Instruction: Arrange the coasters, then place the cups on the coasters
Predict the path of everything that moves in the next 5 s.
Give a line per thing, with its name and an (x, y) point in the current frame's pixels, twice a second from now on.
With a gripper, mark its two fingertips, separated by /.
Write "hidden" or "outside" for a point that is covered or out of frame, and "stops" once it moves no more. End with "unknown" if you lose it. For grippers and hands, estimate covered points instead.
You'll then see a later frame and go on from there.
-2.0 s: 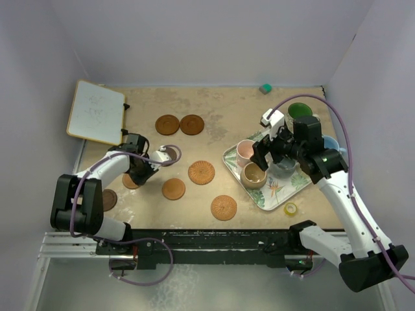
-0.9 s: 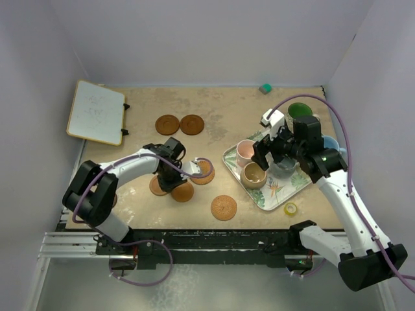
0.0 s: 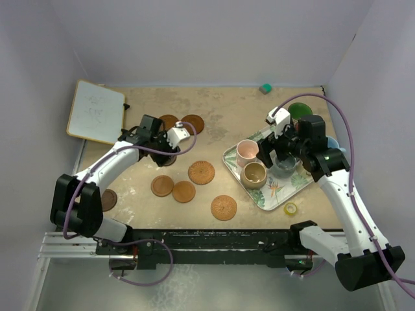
dark wooden coaster: (106, 200) (106, 200) hidden hidden (106, 200) (106, 200) (106, 200) (106, 200) (106, 200) (109, 198) (120, 190)
robot's left gripper: (165, 154)/(170, 162) (170, 145)/(177, 154) (193, 158)/(198, 170) (182, 153)/(188, 164) (159, 158)/(168, 167) (117, 167)/(129, 175) (93, 191)/(106, 196) (93, 199)/(102, 203) (96, 199)/(101, 201) (106, 187)/(110, 189) (120, 177)/(123, 179)

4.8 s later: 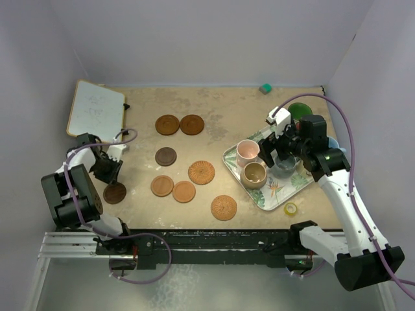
dark wooden coaster: (115, 193) (126, 187) (137, 172) (148, 159) (158, 152) (163, 150) stops
dark wooden coaster: (165, 156) (165, 156) (165, 156) (171, 155) (178, 155) (182, 156) stops
robot's left gripper: (114, 181)/(117, 183) (125, 175)/(128, 177) (138, 162)/(141, 164) (152, 148)/(154, 150) (163, 142)/(165, 144) (166, 141)/(169, 144) (169, 139)/(171, 141) (168, 139)/(170, 141) (165, 140)/(168, 143) (159, 143)/(164, 147) (158, 139)/(163, 143)

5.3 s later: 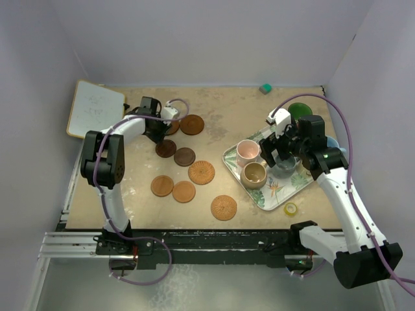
robot's left gripper: (158, 138)/(162, 142) (158, 136)/(162, 139) (159, 133)/(164, 138) (172, 138)/(179, 148) (181, 157)/(184, 168) (187, 156)/(189, 164) (194, 153)/(196, 160) (189, 148)/(191, 160) (180, 153)/(182, 165) (181, 153)/(182, 162) (189, 150)/(189, 156)

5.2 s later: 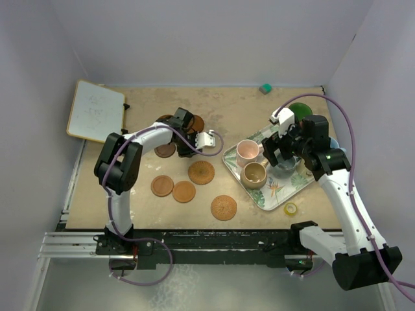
robot's left gripper: (192, 151)/(192, 157) (188, 142)/(190, 150) (183, 140)/(187, 146) (185, 141)/(188, 144) (187, 139)/(190, 142) (185, 137)/(191, 144) (180, 146)/(185, 156) (180, 148)/(184, 158) (180, 148)/(184, 158) (181, 146)/(186, 155) (177, 146)/(181, 158)

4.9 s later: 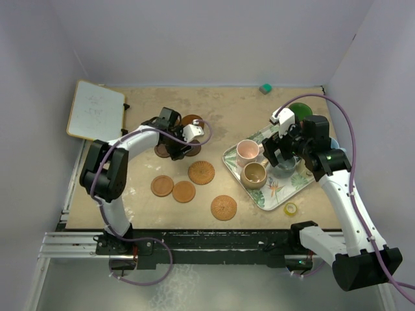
light wooden coaster: (162, 186) (162, 186) (162, 186) (162, 185) (162, 177) (161, 173) (161, 172) stops
robot's left gripper: (179, 147)/(183, 158) (165, 161)/(169, 176) (161, 181)/(161, 199) (163, 180)/(163, 195) (164, 172)/(164, 185) (166, 169)/(166, 182) (153, 164)/(156, 179) (150, 169)/(153, 183) (152, 168)/(155, 180) (152, 167)/(156, 179) (164, 160)/(168, 174)

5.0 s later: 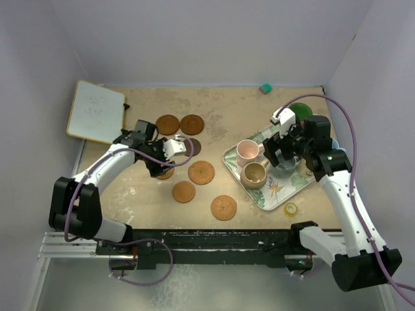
woven rattan coaster: (202, 172) (202, 172) (202, 172) (213, 184) (217, 190) stops
robot's left gripper: (161, 159)/(165, 174) (185, 159)/(190, 170) (192, 164)/(197, 172) (208, 175)/(210, 183) (204, 170)/(205, 185) (185, 182)/(184, 200) (186, 181)/(183, 199) (185, 184)/(182, 201) (188, 181)/(186, 198) (196, 172)/(194, 185) (195, 167)/(194, 179)

